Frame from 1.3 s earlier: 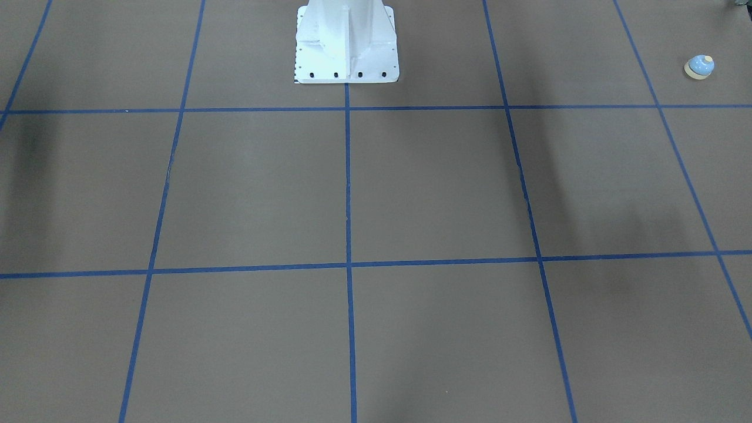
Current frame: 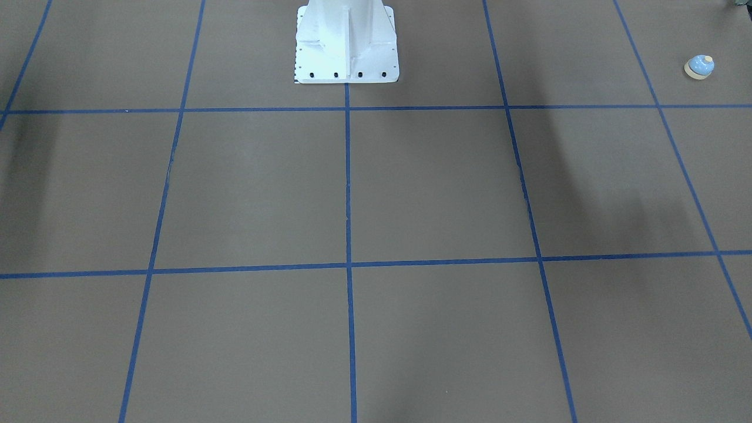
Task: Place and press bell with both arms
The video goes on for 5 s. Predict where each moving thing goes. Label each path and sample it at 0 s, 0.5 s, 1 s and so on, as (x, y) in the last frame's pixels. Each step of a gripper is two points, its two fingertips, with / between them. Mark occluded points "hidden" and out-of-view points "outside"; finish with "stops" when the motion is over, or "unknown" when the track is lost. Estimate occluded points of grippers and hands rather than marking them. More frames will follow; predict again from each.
robot's left gripper: outside outside/(749, 102) outside/(719, 88) (736, 79)/(703, 76) (726, 78)/(694, 73) (723, 78)/(692, 72) (718, 79)/(688, 74) (713, 78)/(684, 74) stops

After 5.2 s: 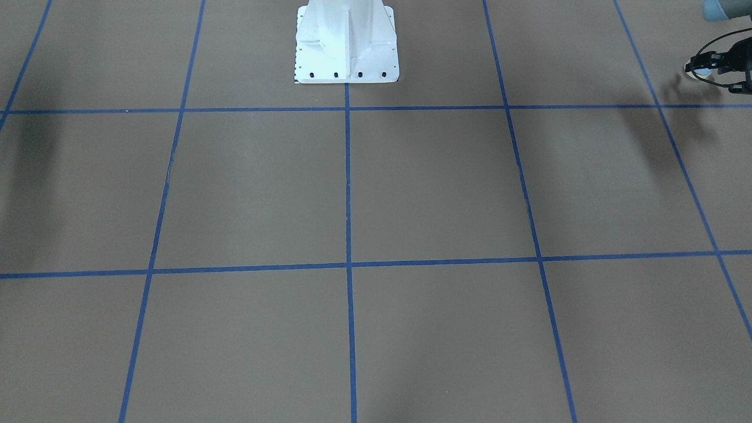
small blue bell with white base: (699, 67) (699, 67) (699, 67) (685, 73) (660, 84) (569, 114) (475, 145) (384, 175) hidden hidden hidden
robot's left gripper: (713, 74)/(684, 72) (710, 73)/(682, 71) (708, 72)/(682, 70) (699, 77)/(678, 75) (667, 89)/(646, 86) (607, 115)/(583, 111) (492, 147)/(465, 144) (399, 176)/(370, 173) (362, 189)/(334, 187) (356, 193)/(328, 191) (359, 197)/(331, 196)

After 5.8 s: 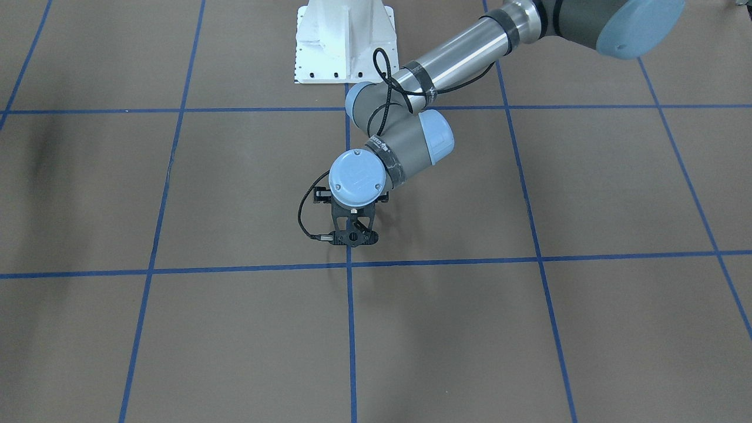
robot's left gripper: (367, 200)/(329, 199) (375, 210)/(332, 212) (446, 202)/(403, 202) (537, 194)/(497, 190) (564, 181)/(524, 176) (566, 178)/(526, 174) (568, 179)/(528, 175) (568, 179)/(527, 174) (568, 177)/(527, 172) (610, 176)/(568, 167) (712, 167)/(667, 154)
robot's right gripper: outside (22, 197)/outside (153, 212)/(104, 221) (301, 199)/(256, 201) (353, 200)/(333, 200) (349, 198)/(349, 198) (350, 196)/(350, 196) (351, 194)/(351, 194) (336, 193)/(336, 193) (210, 200)/(210, 200) (43, 205)/(43, 205)

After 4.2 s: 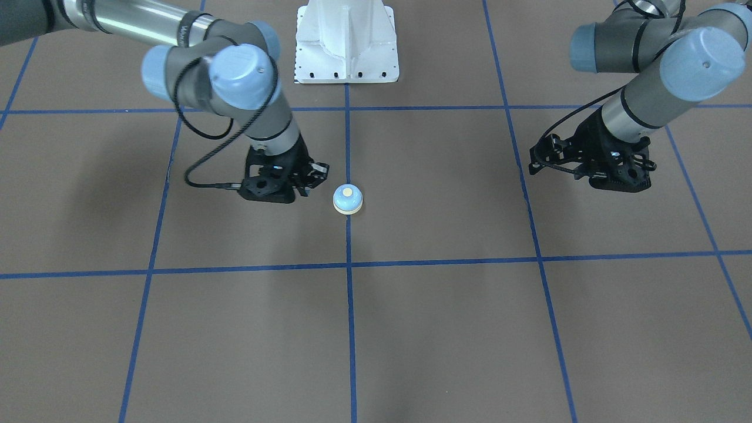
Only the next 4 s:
robot's left gripper: (572, 177)/(532, 172) (641, 174)/(598, 164) (740, 165)/(694, 151) outside/(718, 150) outside/(727, 150) outside/(728, 149) outside/(728, 146) outside/(745, 142) outside/(745, 138)
robot's right gripper: (307, 194)/(307, 194) (156, 205)/(156, 205) outside outside outside outside outside outside outside

